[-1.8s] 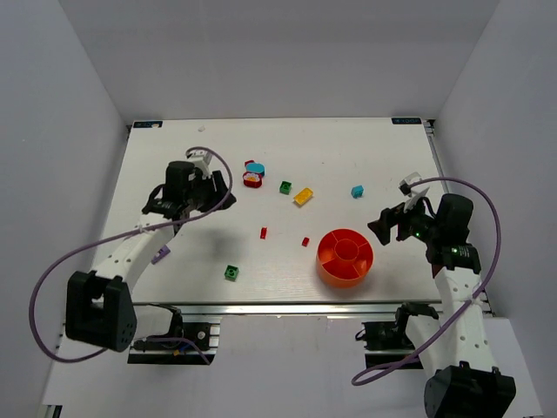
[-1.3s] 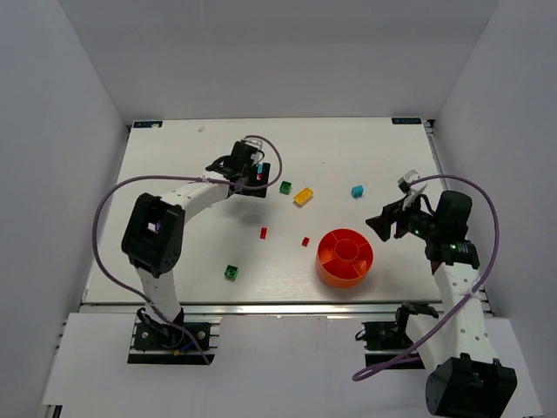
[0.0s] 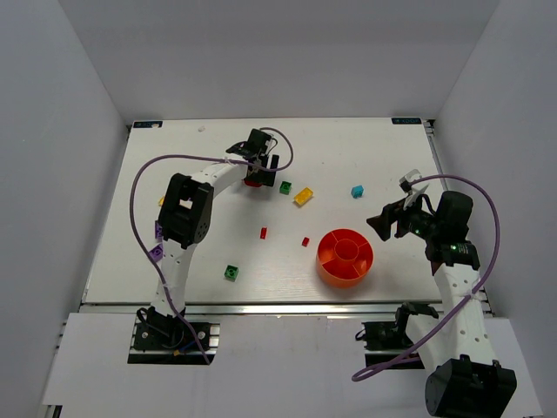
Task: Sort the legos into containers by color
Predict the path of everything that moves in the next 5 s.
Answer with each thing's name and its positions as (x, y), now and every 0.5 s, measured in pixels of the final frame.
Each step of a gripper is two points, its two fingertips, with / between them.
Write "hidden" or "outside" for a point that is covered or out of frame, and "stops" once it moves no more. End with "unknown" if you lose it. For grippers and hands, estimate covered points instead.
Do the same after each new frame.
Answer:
teal rounded lego brick: hidden hidden hidden (284, 190) (294, 209) (296, 211) (298, 210) (304, 207) (324, 192) (348, 207) (353, 217)
red rounded lego brick with printed picture: (252, 179) (254, 182) (260, 187) (277, 201) (285, 219) (288, 221) (289, 220) (291, 221) (286, 223) (283, 233) (282, 238)
robot's left gripper: (244, 178)/(267, 183) (247, 180)/(264, 184) (250, 183)/(268, 187) (271, 200)/(281, 214) (280, 211)/(289, 229) (281, 212)/(291, 230) (282, 210)/(292, 229) (286, 212)/(296, 231) (277, 213)/(288, 233) (280, 222)/(290, 241) (277, 231)/(287, 250)
robot's right gripper: (368, 219)/(386, 207) (368, 219)/(385, 208) (361, 226)/(375, 213) (336, 194)/(342, 188) (306, 202)/(311, 202) (299, 207)/(305, 207) (298, 208)/(305, 208) (300, 207)/(303, 208) (328, 180)/(331, 181) (350, 213)/(355, 205) (352, 218)/(359, 211)

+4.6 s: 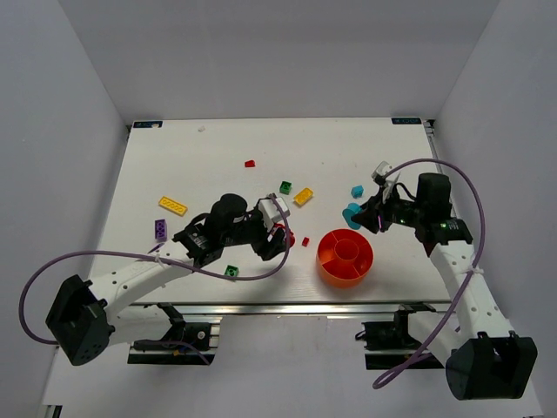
teal rounded lego brick: (353, 216) (353, 217) (351, 222) (350, 228) hidden (347, 242) stops
red rounded lego brick with printed picture: (284, 236) (281, 239) (281, 239) (281, 239) (285, 241) (298, 254) (308, 264) (320, 257) (323, 251) (325, 248) (326, 246)
robot's left gripper: (280, 228)/(290, 246) (277, 230)/(287, 249) (278, 230)/(287, 249) (278, 230)/(287, 249) (280, 231)/(289, 250) (299, 247)/(301, 267) (316, 256)/(311, 272) (324, 257)/(320, 268) (319, 246)/(321, 260) (323, 248)/(324, 259) (326, 247)/(326, 258)
robot's right gripper: (352, 216)/(358, 208) (351, 217)/(358, 210) (349, 221)/(355, 214) (348, 229)/(353, 221) (347, 235)/(355, 223) (350, 228)/(359, 217) (344, 250)/(345, 221) (340, 257)/(337, 228) (340, 251)/(339, 227) (341, 252)/(341, 228) (342, 249)/(343, 226)

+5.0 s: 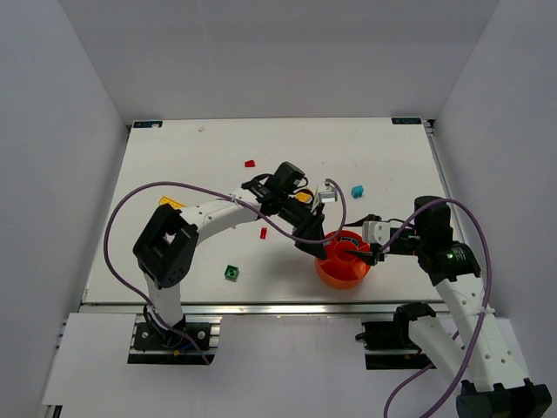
robot's left gripper: (326, 247)/(326, 258) (327, 250)/(329, 259) (328, 239)/(332, 248) (325, 242)/(330, 249) (326, 242)/(331, 248) (325, 246)/(331, 252) (325, 245)/(332, 252) (325, 243)/(332, 250) (325, 241)/(334, 249) (324, 231)/(336, 239) (316, 211)/(330, 219)

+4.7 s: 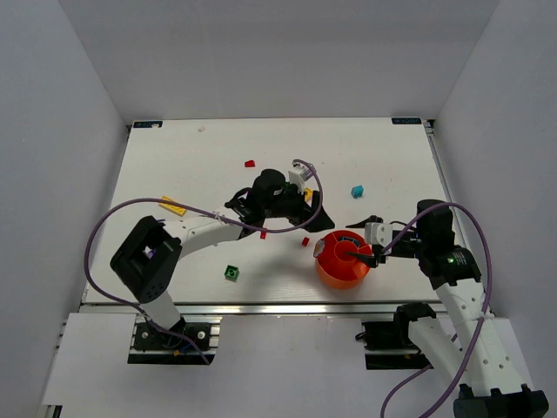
red rounded lego brick with printed picture: (324, 248) (324, 248) (324, 248) (324, 248) (325, 252) (326, 252) (326, 252) (327, 252) (327, 253) (328, 257) (329, 259)
robot's left gripper: (318, 216)/(334, 225) (316, 225)/(318, 226) (312, 238)/(314, 240) (317, 240)/(320, 242) (319, 244)/(321, 246) (318, 238)/(320, 240) (321, 239)/(322, 240) (322, 245)/(323, 246) (322, 249)/(323, 250) (324, 249)/(325, 250) (320, 241)/(323, 243)

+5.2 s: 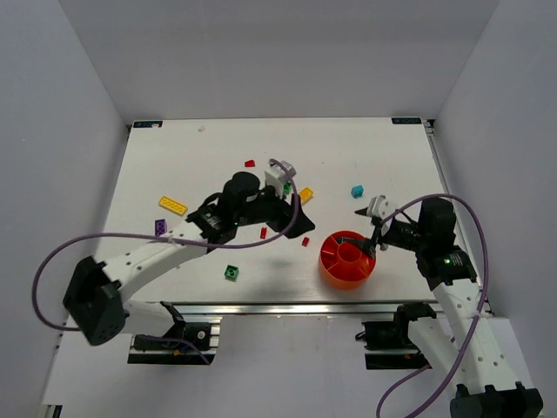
robot's left gripper: (297, 213)/(314, 225) (241, 227)/(251, 229) (238, 224)/(261, 231) (226, 210)/(251, 218) (235, 216)/(255, 224) (238, 219)/(258, 228) (252, 232)/(268, 238) (258, 223)/(277, 229) (258, 223)/(278, 229) (254, 226)/(274, 232) (255, 227)/(275, 233)
robot's right gripper: (345, 238)/(355, 212) (357, 192)/(374, 184) (354, 180)/(375, 176) (350, 188)/(370, 183) (351, 179)/(367, 172) (353, 187)/(365, 181) (360, 191)/(367, 186) (362, 191)/(368, 186) (364, 194)/(370, 186) (378, 226)/(385, 210) (373, 255)/(376, 239)

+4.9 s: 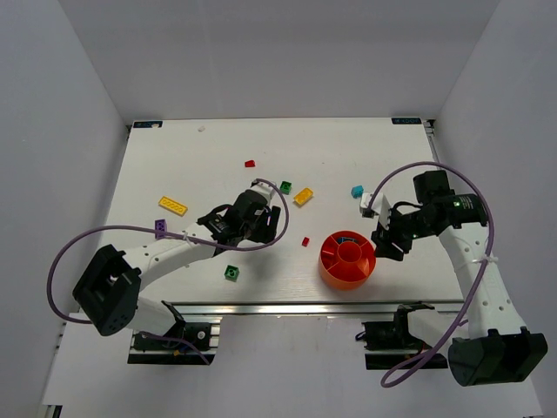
small teal lego brick: (357, 192) (357, 192) (357, 192) (357, 192) (357, 192) (357, 192) (357, 192) (357, 192) (359, 190) hidden (367, 225)
robot's right gripper: (374, 254)/(377, 238) (370, 260)/(373, 244) (369, 260)/(372, 245) (366, 257)/(371, 239) (355, 203)/(378, 190) (347, 189)/(368, 180) (350, 191)/(366, 185) (352, 193)/(362, 189) (355, 192)/(363, 188) (353, 198)/(357, 189) (365, 227)/(368, 217)

